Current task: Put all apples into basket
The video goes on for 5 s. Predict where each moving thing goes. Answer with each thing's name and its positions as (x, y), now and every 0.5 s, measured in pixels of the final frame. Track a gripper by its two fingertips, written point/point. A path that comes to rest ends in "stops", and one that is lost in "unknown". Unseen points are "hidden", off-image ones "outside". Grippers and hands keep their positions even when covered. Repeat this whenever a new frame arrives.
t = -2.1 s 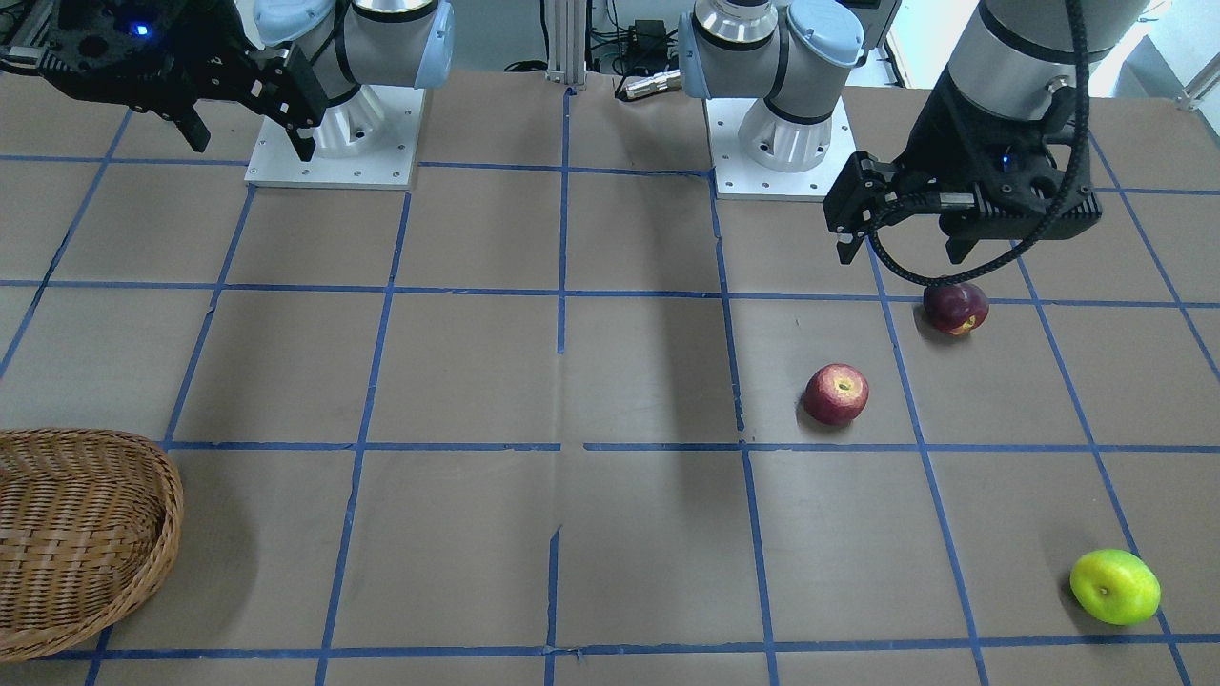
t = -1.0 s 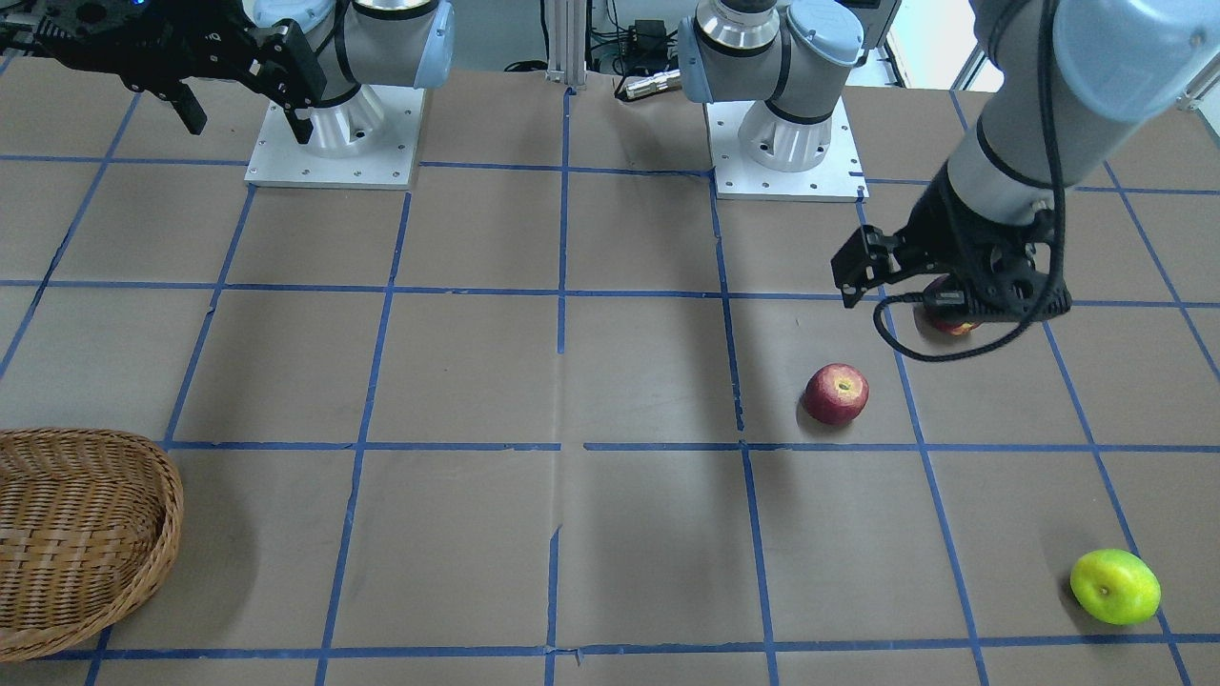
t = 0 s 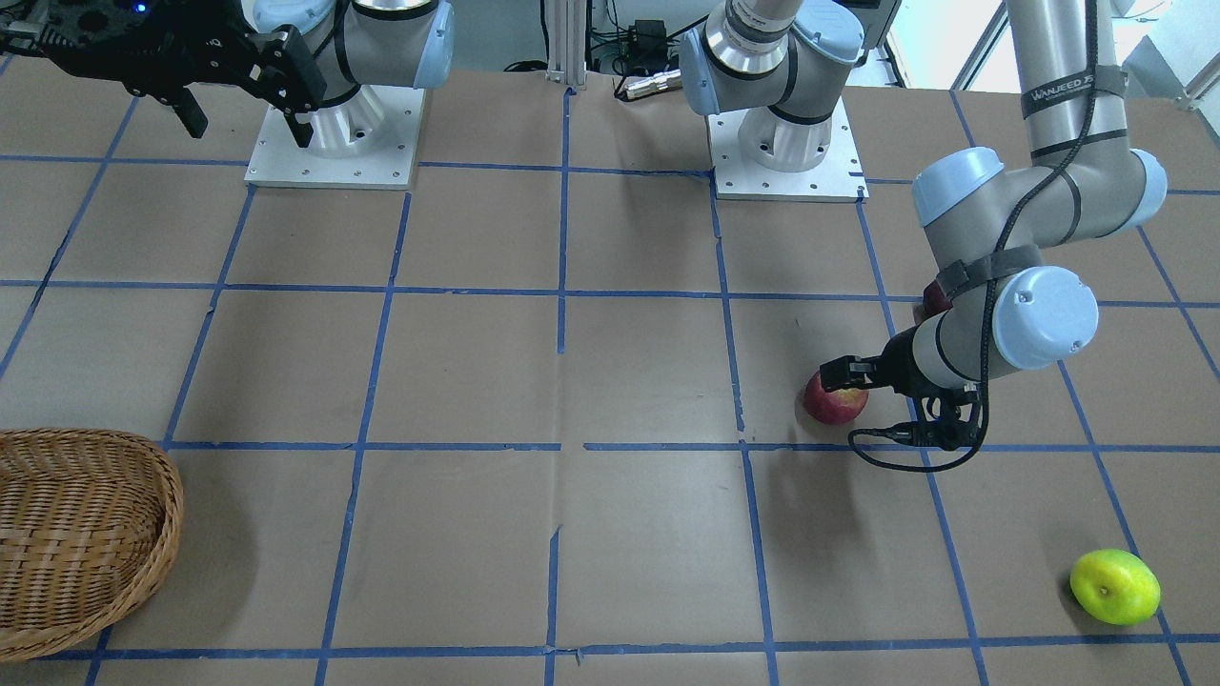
red apple: (835, 394) (817, 407) (800, 420) (782, 432) (599, 453) (562, 467) (553, 473) stops
robot's left gripper: (891, 385)/(827, 385) (862, 388)/(802, 387) (869, 395)/(811, 395) (786, 425)/(733, 432) (617, 439)/(561, 451) (595, 448)/(531, 463) (768, 433)/(694, 443) (991, 309)/(914, 319) (1041, 252)/(981, 258) (1011, 261)/(959, 265) (1004, 281)/(952, 282)
robot's right gripper: (306, 144)/(209, 134) (309, 146)/(213, 136) (311, 148)/(216, 138) (315, 150)/(220, 141) (314, 152)/(220, 143) (317, 156)/(225, 146) (317, 144)/(224, 133) (326, 149)/(236, 139) (359, 225)/(272, 216) (477, 338)/(398, 328) (557, 407)/(486, 394)

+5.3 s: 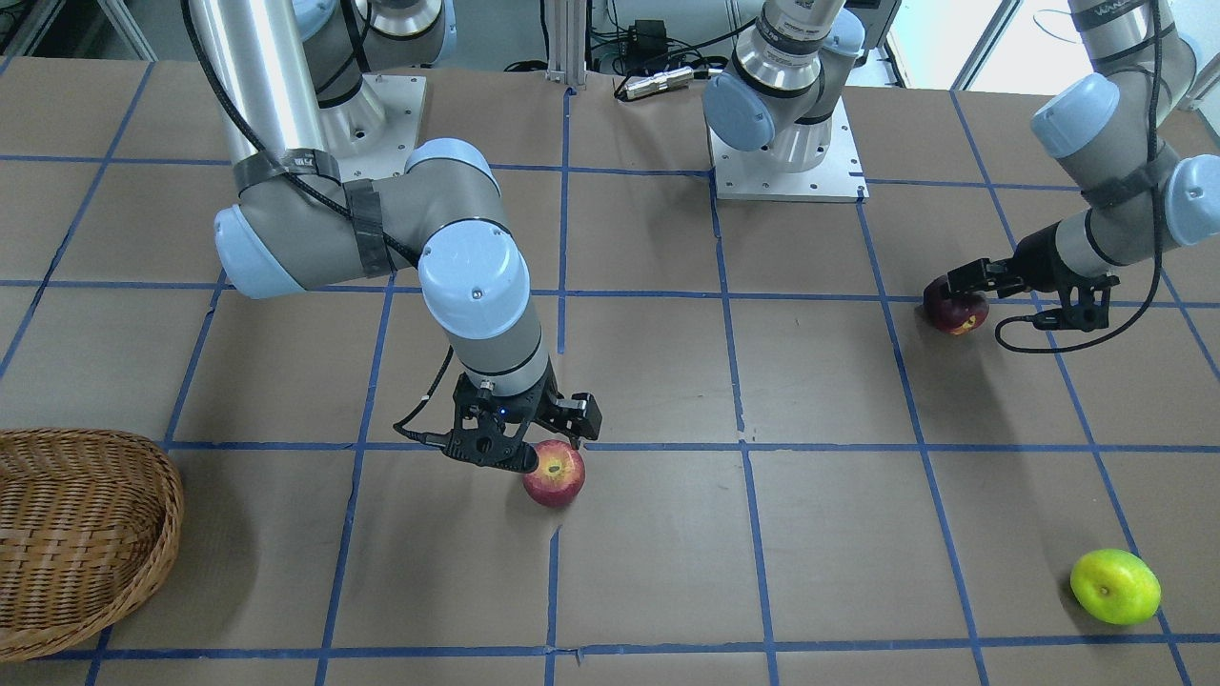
red apple: (553, 473) (554, 475) (553, 477) (528, 479) (476, 482) (285, 495) (93, 507) (28, 519) (19, 531) (29, 527) (32, 526)
dark purple apple: (955, 305) (970, 307) (979, 314) (917, 386) (845, 448) (719, 465) (594, 481) (528, 492) (493, 501) (521, 497) (522, 499)
robot's left gripper: (992, 293)/(941, 294) (976, 304)/(929, 305) (1009, 306)/(963, 310) (1004, 368)/(945, 369) (869, 446)/(811, 449) (688, 476)/(629, 483) (592, 458)/(529, 461) (690, 477)/(617, 481) (1017, 497)/(947, 495) (1194, 546)/(1117, 547) (1202, 574)/(1133, 579)
robot's right gripper: (570, 439)/(500, 426) (577, 463)/(509, 450) (581, 464)/(513, 451) (580, 473)/(520, 463) (504, 473)/(443, 459) (210, 455)/(140, 440) (63, 493)/outside (34, 529)/outside (47, 527)/outside (64, 504)/outside (263, 485)/(182, 470)

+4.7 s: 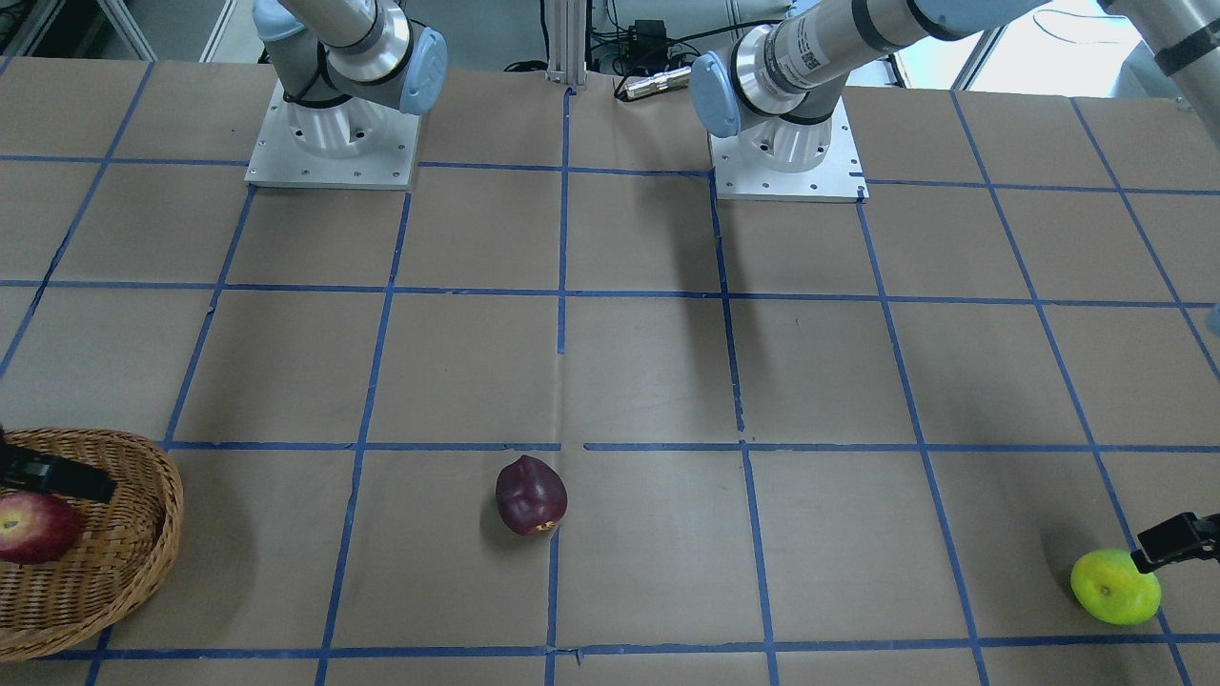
dark purple apple: (530, 495) (517, 501) (518, 501) (523, 500) (520, 501) (506, 505) (490, 509) hidden hidden hidden hidden
green apple: (1115, 587) (1115, 587) (1115, 587) (1117, 584) (1124, 572) (1035, 551) (876, 526) (689, 511) (556, 498) (537, 488) (524, 483)
robot's left gripper: (1211, 560)/(1135, 563) (1188, 577)/(1123, 583) (1162, 580)/(1102, 587) (1156, 576)/(1100, 583) (1175, 565)/(1132, 571) (1083, 553)/(1037, 560) (915, 507)/(870, 518) (703, 507)/(654, 518) (580, 480)/(529, 485) (650, 489)/(577, 499) (819, 425)/(734, 428)
robot's right gripper: (100, 491)/(21, 476) (356, 485)/(272, 477) (507, 469)/(424, 477) (556, 478)/(480, 492) (556, 488)/(483, 504) (544, 489)/(476, 504) (493, 501)/(423, 511) (159, 495)/(79, 488) outside outside outside

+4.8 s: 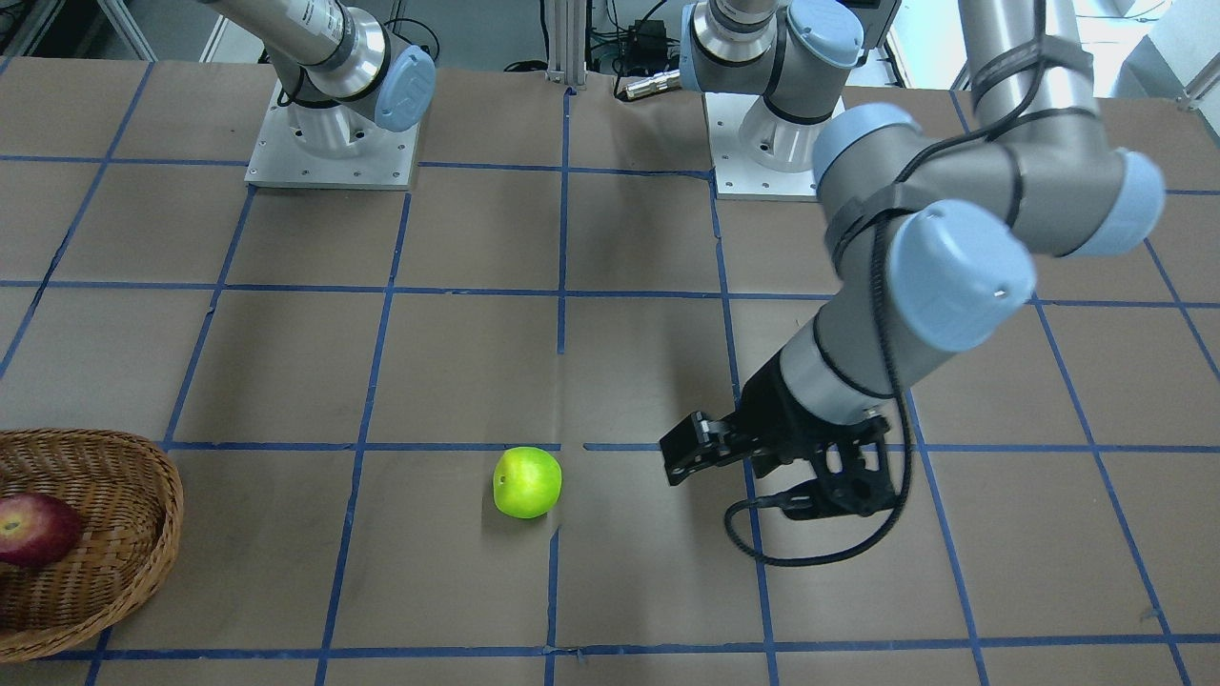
green apple: (526, 482) (521, 483) (516, 485) (514, 485) (517, 485) (518, 488) (520, 491) (445, 495) (266, 498) (87, 502) (63, 509)
robot's left gripper: (743, 470)/(665, 477) (906, 344)/(811, 345) (954, 305)/(855, 313) (903, 302)/(810, 313) stops
robot's right gripper: outside (16, 473)/outside (280, 482)/(197, 463) (460, 504)/(384, 483) (542, 486)/(465, 484) (557, 480)/(484, 483) (555, 483)/(486, 485) (537, 498)/(471, 502) (295, 492)/(211, 494) (88, 489)/(1, 496) (89, 511)/outside

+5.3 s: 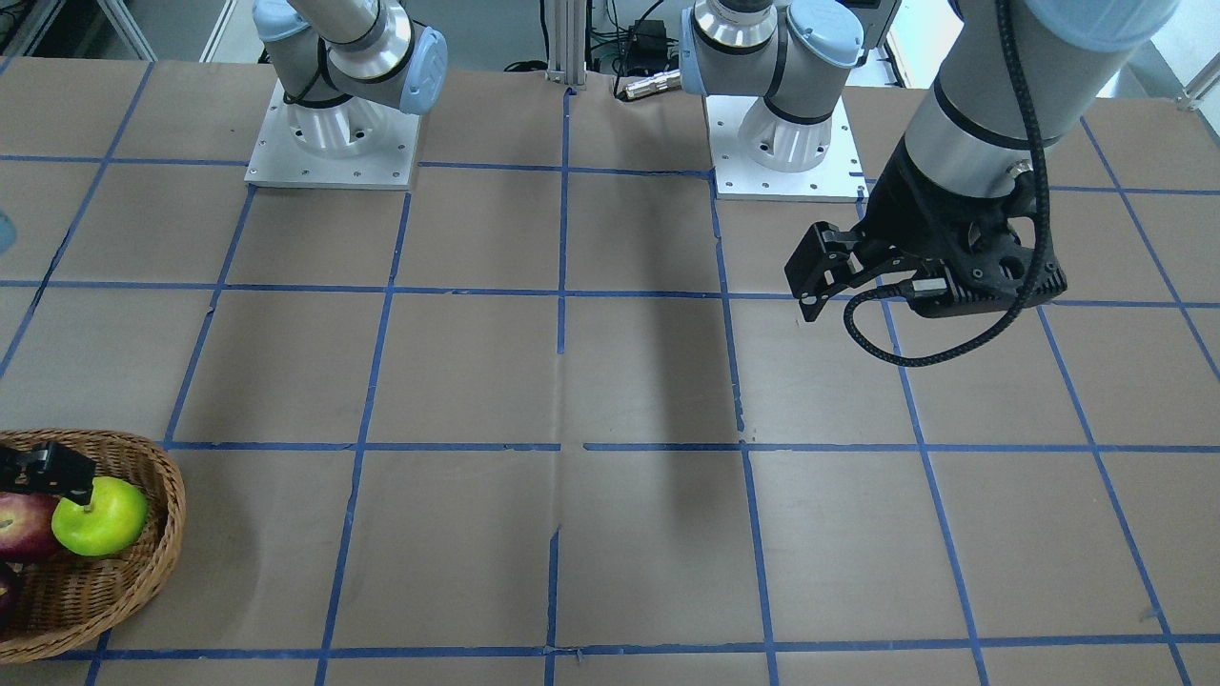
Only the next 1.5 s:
robot's right gripper: (84, 492)/outside (104, 364)/(10, 358) (189, 268)/(101, 252) (306, 214)/(216, 202)

